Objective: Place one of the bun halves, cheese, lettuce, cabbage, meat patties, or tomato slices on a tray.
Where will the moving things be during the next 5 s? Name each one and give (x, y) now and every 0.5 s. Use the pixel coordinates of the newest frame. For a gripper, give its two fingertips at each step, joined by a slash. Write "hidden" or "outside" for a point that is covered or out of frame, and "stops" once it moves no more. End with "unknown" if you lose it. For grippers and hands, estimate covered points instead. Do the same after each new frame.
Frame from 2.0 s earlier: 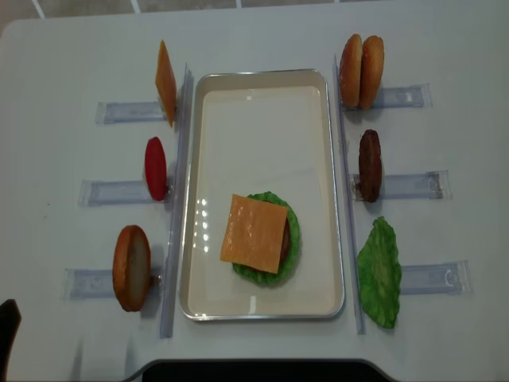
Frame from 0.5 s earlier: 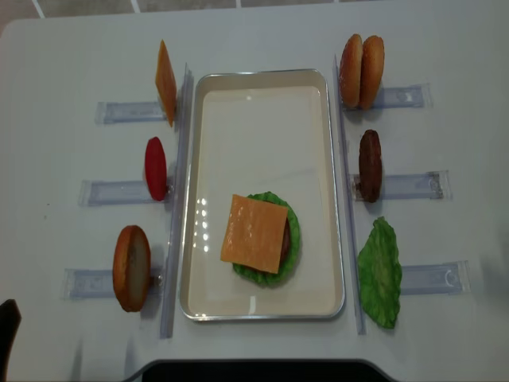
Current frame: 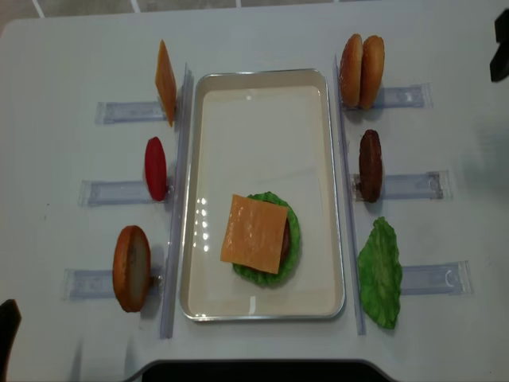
right black gripper: (497, 41)/(492, 80) (459, 4)/(497, 19) (409, 9)/(457, 21) (341, 30)/(390, 43) (330, 46)/(377, 56) (327, 52)/(371, 61) (325, 56)/(368, 64) (328, 56)/(366, 63) (329, 56)/(365, 63) (332, 60)/(364, 66) (341, 69)/(363, 72)

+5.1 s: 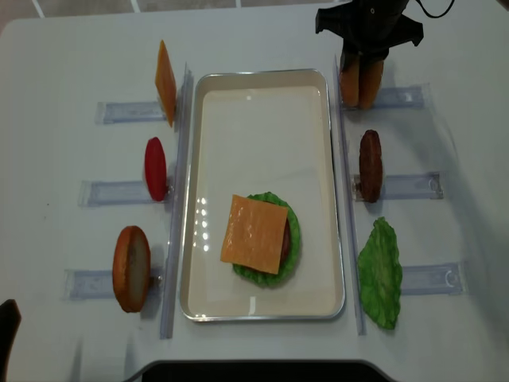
sesame top bun half: (351, 70) (351, 65) (346, 52) (317, 86) (290, 141) (264, 184) (249, 210) (249, 216) (254, 218) (251, 226) (254, 221)
right black gripper: (342, 71)/(363, 73) (341, 65)/(363, 67) (338, 47)/(361, 51) (313, 83)/(334, 87) (289, 139)/(307, 143) (264, 184)/(282, 188) (250, 210)/(267, 214) (251, 214)/(267, 218) (255, 214)/(271, 218) (254, 222)/(269, 226) (256, 217)/(272, 221)

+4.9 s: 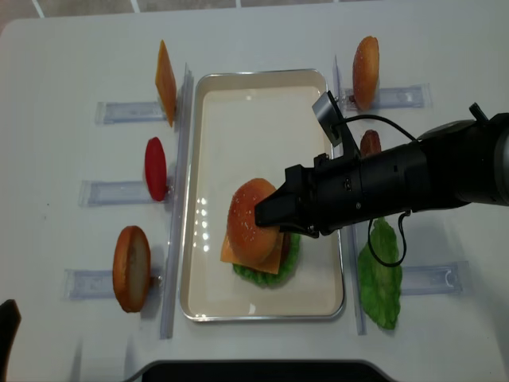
sesame top bun half: (254, 221) (256, 218) (255, 226) (257, 232) (260, 236) stops
right black gripper: (256, 217)/(272, 221) (258, 214)/(274, 218) (257, 222)/(272, 226) (254, 226)/(272, 232) (261, 228)/(279, 235) (275, 222)/(289, 225) (328, 198)/(338, 201) (429, 189)/(436, 192) outside outside outside

